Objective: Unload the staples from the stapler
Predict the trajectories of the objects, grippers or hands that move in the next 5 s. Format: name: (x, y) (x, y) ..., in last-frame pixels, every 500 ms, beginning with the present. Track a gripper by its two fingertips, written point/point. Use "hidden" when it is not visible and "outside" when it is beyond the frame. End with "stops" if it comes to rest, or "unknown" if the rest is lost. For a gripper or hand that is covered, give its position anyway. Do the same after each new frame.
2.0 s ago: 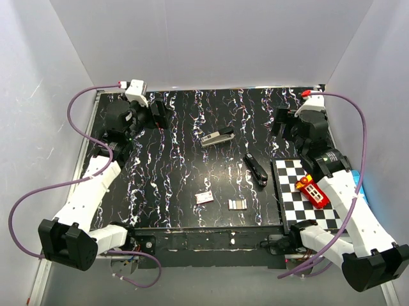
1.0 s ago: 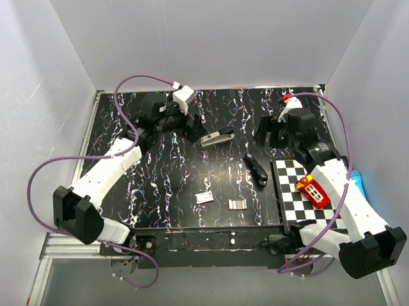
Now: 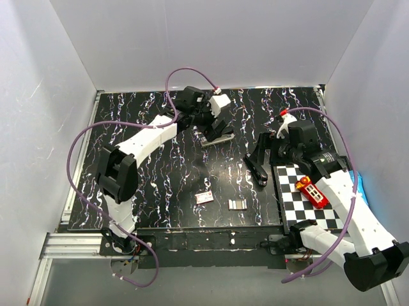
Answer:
beige and black stapler: (217, 136) (217, 136) (217, 136) (217, 136) (217, 136) (217, 136) (217, 136) (217, 137) (217, 139) (216, 144) (213, 163)
robot's left gripper: (210, 118)/(221, 136) (217, 117)/(227, 134) (219, 120)/(228, 137) (221, 121)/(229, 138) (221, 126)/(229, 141) (222, 127)/(228, 139) (224, 130)/(226, 134) (223, 133)/(225, 137) (224, 131)/(226, 135) (223, 136)/(225, 141) (220, 154)/(220, 159)
robot's right gripper: (250, 157)/(269, 157) (247, 162)/(265, 160) (243, 163)/(260, 161) (242, 164)/(259, 162) (241, 165)/(259, 163) (241, 165)/(258, 163) (240, 166)/(257, 164) (241, 166)/(257, 164) (244, 165)/(261, 163) (247, 158)/(263, 152) (236, 164)/(248, 152)

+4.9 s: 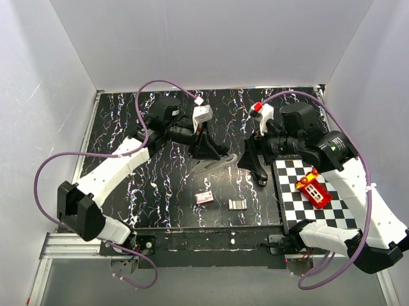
beige and black stapler: (214, 161) (211, 165) (210, 166) (208, 168) (207, 169) (206, 170) (204, 170) (203, 170) (204, 169) (206, 163) (206, 159)
robot's left gripper: (221, 152)/(221, 157) (219, 162)/(218, 167) (220, 161)/(219, 166) (220, 160)/(218, 165) (219, 159)/(217, 164) (216, 160)/(214, 166) (211, 156)/(209, 162) (211, 156)/(209, 162) (211, 157)/(210, 162) (211, 150)/(211, 155) (208, 145)/(210, 149)
robot's right gripper: (237, 164)/(249, 152) (233, 170)/(239, 154) (225, 165)/(230, 151) (223, 165)/(227, 154) (221, 164)/(223, 158) (220, 165)/(220, 164) (221, 169)/(222, 168) (221, 172)/(223, 166) (224, 170)/(228, 160) (225, 148)/(225, 148) (218, 141)/(218, 141)

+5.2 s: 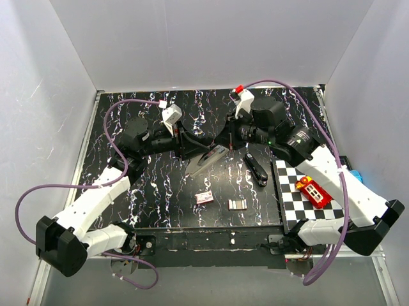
beige and black stapler: (205, 157) (203, 156) (199, 157) (195, 157) (192, 157) (189, 155) (186, 153) (182, 156) (179, 152) (180, 145) (179, 132)
robot's left gripper: (207, 143)/(209, 148) (205, 140)/(207, 145) (201, 140)/(204, 145) (197, 137)/(201, 141) (194, 135)/(198, 138) (194, 128)/(199, 130) (192, 124)/(197, 125) (189, 117)/(195, 118) (188, 111)/(194, 112) (187, 111)/(193, 112) (178, 109)/(184, 110)
robot's right gripper: (215, 139)/(215, 139) (212, 137)/(212, 137) (210, 142)/(210, 142) (206, 149)/(206, 149) (202, 153)/(202, 153) (198, 155)/(198, 155) (193, 158)/(193, 158) (187, 163)/(187, 163) (183, 164)/(183, 164) (186, 163)/(186, 163) (199, 158)/(199, 158)

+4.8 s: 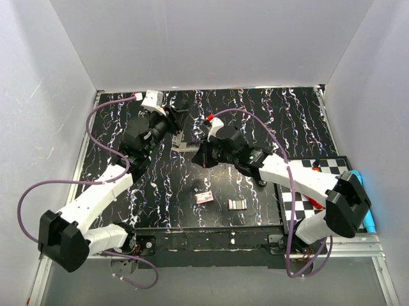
beige and black stapler: (182, 137) (175, 125) (179, 142) (184, 160) (189, 175) (197, 182) (205, 190) (208, 193) (208, 184) (206, 170) (194, 156)
robot's left gripper: (181, 108)/(187, 110) (169, 108)/(175, 110) (177, 122)/(182, 126) (189, 148)/(191, 155) (195, 159)/(195, 166) (200, 160)/(199, 166) (207, 178)/(204, 184) (206, 185)/(202, 191) (207, 173)/(206, 179) (206, 159)/(207, 165) (194, 139)/(199, 143)
robot's right gripper: (193, 159)/(193, 159) (209, 161)/(209, 161) (210, 166)/(210, 166) (216, 176)/(216, 176) (209, 180)/(209, 180) (202, 174)/(202, 174) (208, 186)/(208, 186) (206, 192)/(206, 192) (208, 187)/(208, 187) (220, 165)/(220, 165) (230, 153)/(230, 153)

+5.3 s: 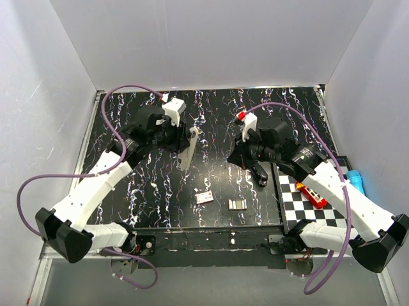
beige and black stapler: (188, 149) (176, 156) (172, 160) (172, 163) (171, 157) (170, 149) (169, 142) stops
robot's left gripper: (183, 141)/(189, 143) (172, 149)/(179, 151) (169, 152)/(175, 153) (170, 153)/(176, 154) (173, 151)/(179, 151) (172, 145)/(177, 146) (166, 133)/(172, 132) (164, 130)/(176, 130) (160, 117)/(175, 118) (189, 112)/(202, 117) (230, 118)/(238, 125)
robot's right gripper: (228, 159)/(228, 159) (224, 163)/(224, 163) (223, 165)/(223, 165) (220, 167)/(220, 167) (219, 170)/(219, 170) (219, 170)/(219, 170) (222, 170)/(222, 170) (221, 169)/(223, 169) (227, 170)/(231, 168) (244, 174)/(252, 171) (260, 183)/(263, 183)

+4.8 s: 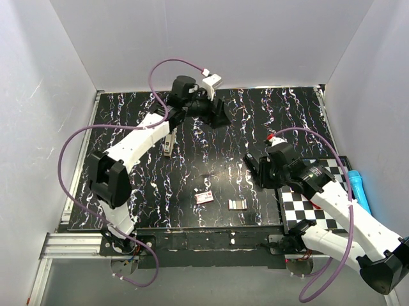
black stapler: (256, 170) (256, 170) (256, 170) (255, 170) (250, 174) (243, 179) (242, 181) (239, 181) (239, 179) (238, 177) (238, 176)
robot's left gripper: (220, 114)/(230, 122) (247, 132)/(254, 137) (257, 139)/(264, 144) (257, 152)/(263, 156) (246, 160)/(251, 164) (235, 166)/(241, 170) (230, 168)/(237, 172) (229, 171)/(234, 174) (227, 170)/(232, 174) (230, 155)/(237, 161) (243, 151)/(252, 160)
robot's right gripper: (257, 182)/(262, 181) (264, 188)/(264, 188) (265, 185)/(265, 185) (265, 184)/(265, 184) (264, 176)/(264, 176) (267, 170)/(267, 170) (263, 187)/(263, 187) (256, 184)/(256, 184) (251, 168)/(251, 168) (256, 163)/(261, 164) (262, 173)/(273, 175)

